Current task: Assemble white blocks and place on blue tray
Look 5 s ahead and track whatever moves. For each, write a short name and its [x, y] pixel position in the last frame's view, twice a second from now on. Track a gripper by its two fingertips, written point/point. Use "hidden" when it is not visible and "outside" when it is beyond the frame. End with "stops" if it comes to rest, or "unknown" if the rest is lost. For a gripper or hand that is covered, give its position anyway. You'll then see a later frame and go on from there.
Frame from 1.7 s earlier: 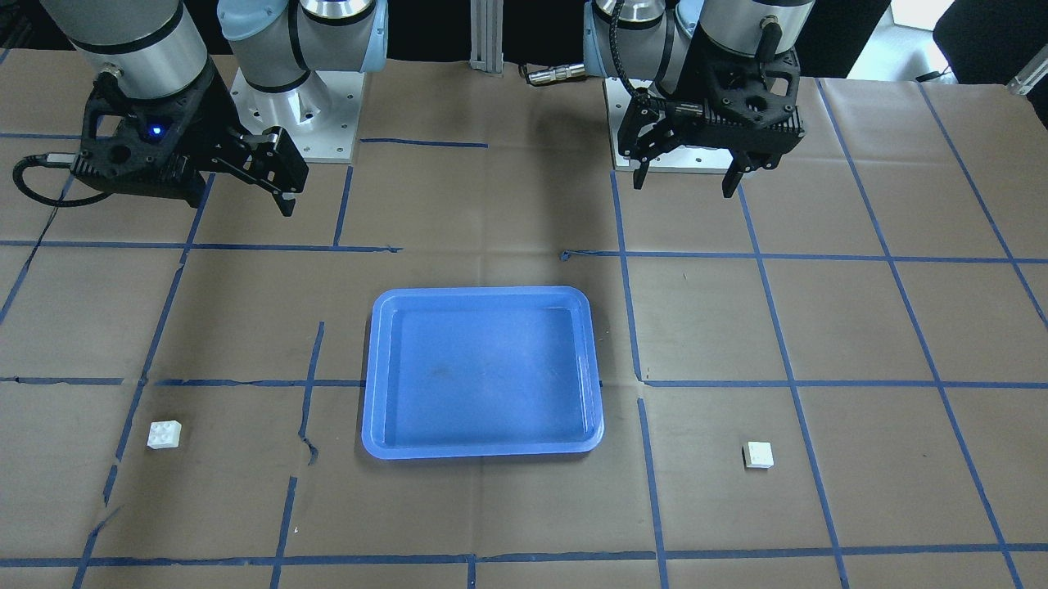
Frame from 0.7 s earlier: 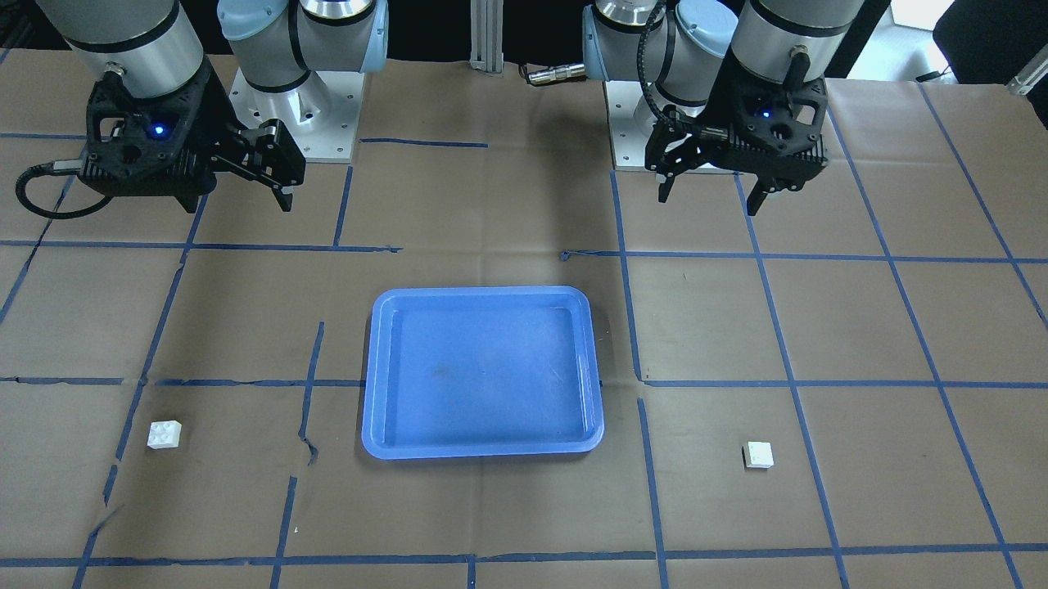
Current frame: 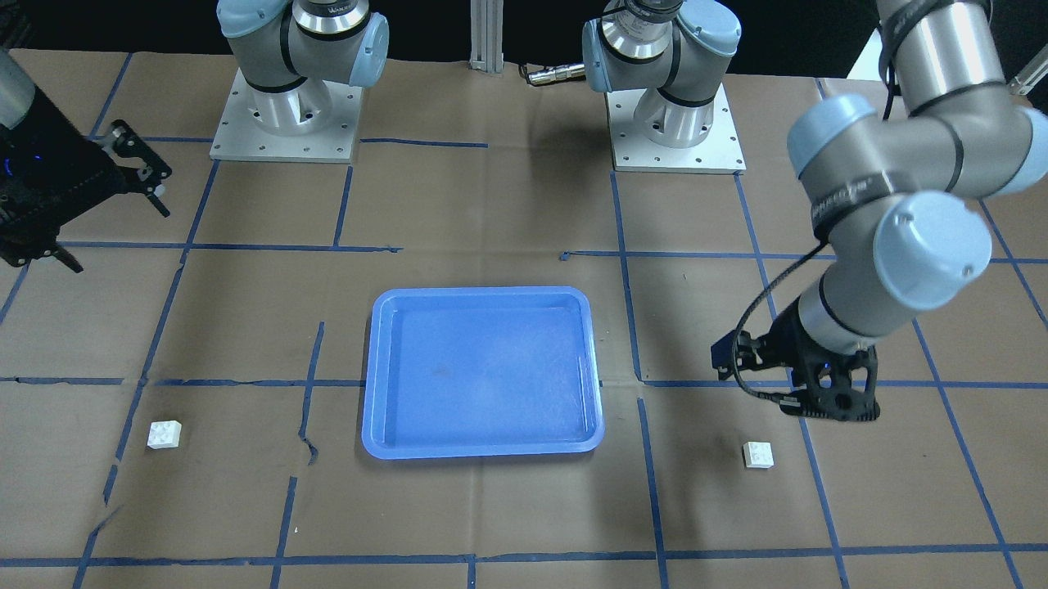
small white block: [758, 455] [758, 455] [758, 455] [758, 455] hidden hidden [508, 368] [502, 366] stops
small white block: [164, 435] [164, 435] [164, 435] [164, 435] [164, 435] [164, 434] [164, 432] [161, 418] [159, 404] [226, 386] [298, 369]
robot's left gripper: [788, 392]/[722, 385] [789, 452]/[727, 443] [774, 456]/[721, 448] [761, 458]/[739, 454] [717, 452]/[694, 439] [559, 406]/[547, 386] [508, 376]/[504, 355] [495, 369]/[492, 349] [495, 375]/[489, 336] [512, 343]/[497, 287] [566, 274]/[532, 221]
robot's right gripper: [158, 217]/[78, 268] [53, 275]/[14, 350] [69, 325]/[40, 399] [105, 386]/[82, 455] [147, 407]/[134, 470] [164, 401]/[155, 462] [170, 415]/[166, 447] [163, 420]/[159, 443] [155, 401]/[150, 425] [220, 360]/[217, 384] [297, 349]/[294, 372]

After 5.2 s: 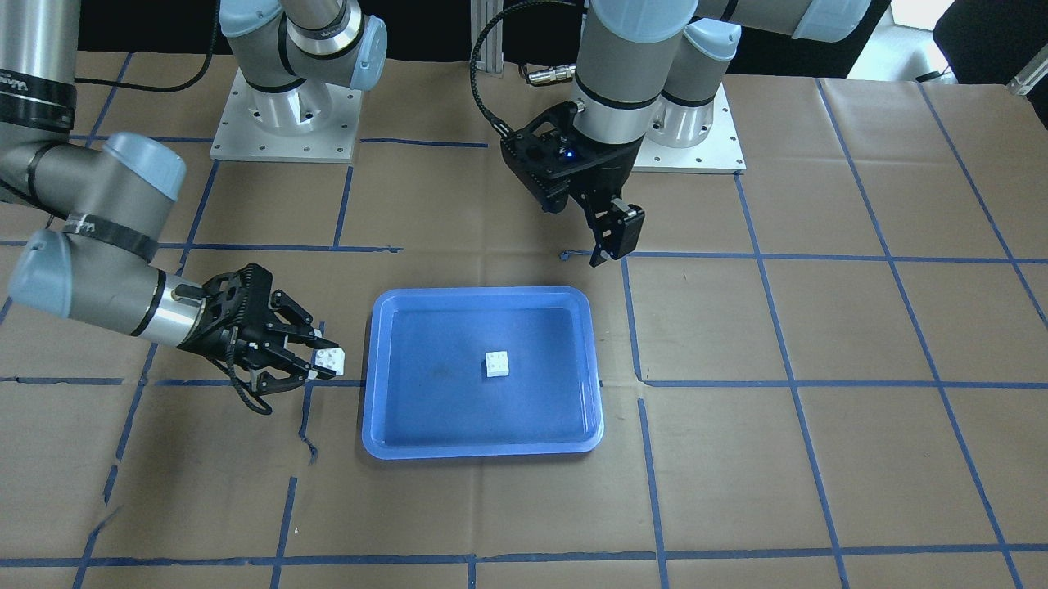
small white block: [329, 362] [396, 366] [436, 368] [465, 369] [471, 366] [475, 362] stops
robot's left gripper: [595, 259]/[551, 209] [639, 236]/[571, 204] [652, 233]/[579, 206] [662, 221]/[585, 202] [675, 210]/[597, 198] stops
robot's right gripper: [331, 351]/[328, 373] [423, 357]/[419, 379] [464, 356]/[461, 377] [469, 359]/[466, 380] [480, 354]/[478, 374] stops

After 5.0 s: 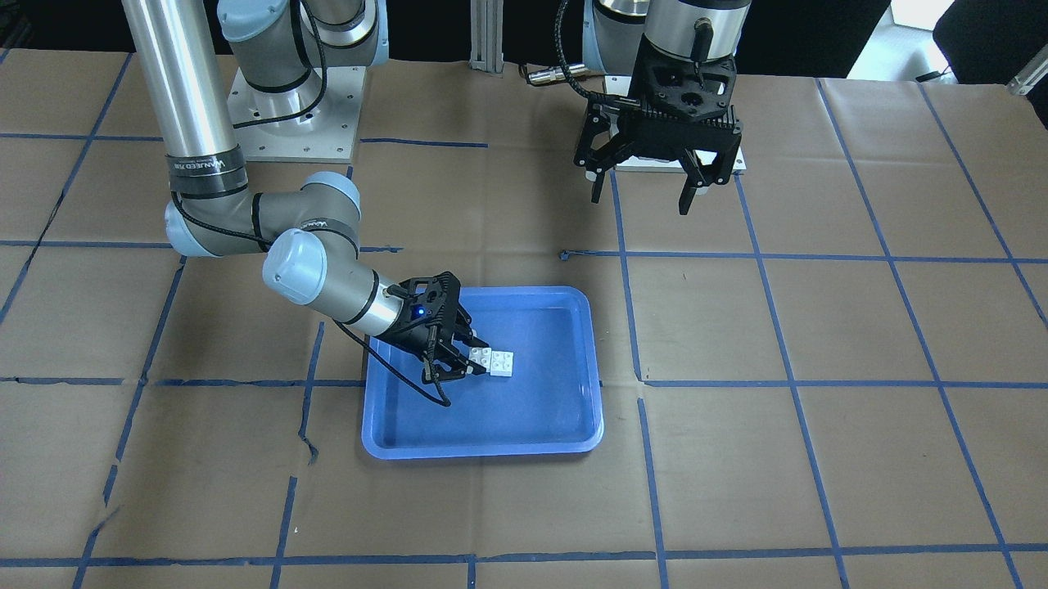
robot's right gripper: [485, 350]/[482, 370] [484, 350]/[482, 370] [484, 350]/[482, 370] [483, 350]/[481, 370] [484, 350]/[482, 370] [484, 350]/[481, 370] [484, 347]/[481, 372] [483, 343]/[479, 376] [465, 342]/[454, 396] [395, 333]/[365, 393] [316, 317]/[249, 356]

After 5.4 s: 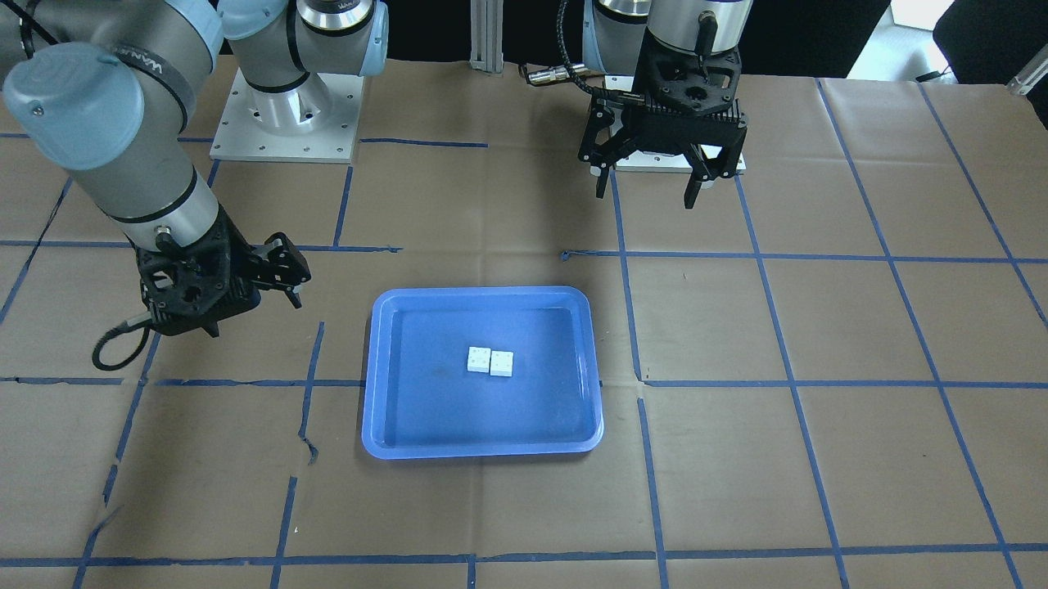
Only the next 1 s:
robot's right gripper: [282, 285]/[204, 298] [266, 238]/[184, 233] [272, 216]/[189, 204]

